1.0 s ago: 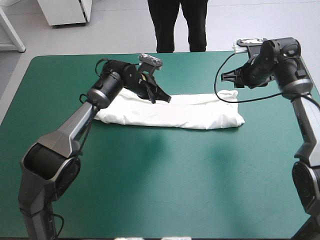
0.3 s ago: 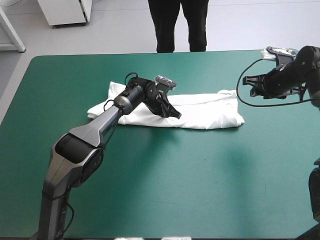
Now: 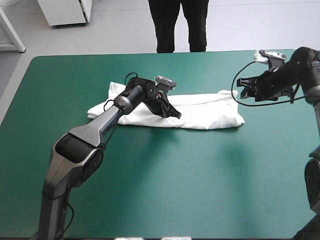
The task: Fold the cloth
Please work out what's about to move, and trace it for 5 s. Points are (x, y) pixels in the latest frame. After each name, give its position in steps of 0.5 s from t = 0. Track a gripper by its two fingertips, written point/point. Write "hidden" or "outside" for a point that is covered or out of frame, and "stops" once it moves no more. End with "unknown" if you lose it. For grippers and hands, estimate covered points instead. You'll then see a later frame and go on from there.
white cloth: (166, 109) (166, 109) (165, 109) (163, 106) (159, 101) (153, 98) (147, 99) (142, 100) (134, 107) stops
left gripper: (181, 115)/(179, 119) (181, 115)/(179, 119) (181, 115)/(179, 119) (181, 115)/(179, 119) (181, 115)/(179, 119) (168, 120)/(166, 124) (134, 134)/(131, 139) (100, 148)/(97, 154) (102, 151)/(101, 158) stops
right gripper: (242, 97)/(256, 101) (231, 116)/(248, 120) (223, 117)/(238, 121) (220, 111)/(223, 111) (210, 93)/(213, 93) (195, 84)/(198, 84) (178, 87)/(181, 87) (161, 89)/(164, 90) (129, 101)/(132, 102) (122, 112)/(125, 111) (137, 114)/(143, 114)

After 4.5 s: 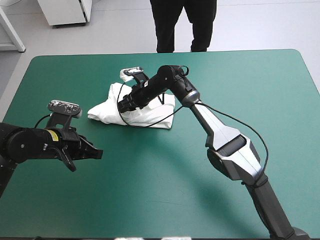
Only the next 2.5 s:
white cloth: (134, 107) (134, 107) (134, 107) (143, 108) (184, 112) (225, 117)
right gripper: (122, 112)/(125, 111) (137, 114)/(142, 114) (152, 117)/(160, 117) (174, 120)/(183, 121) (218, 125)/(225, 126) (263, 131)/(267, 131)

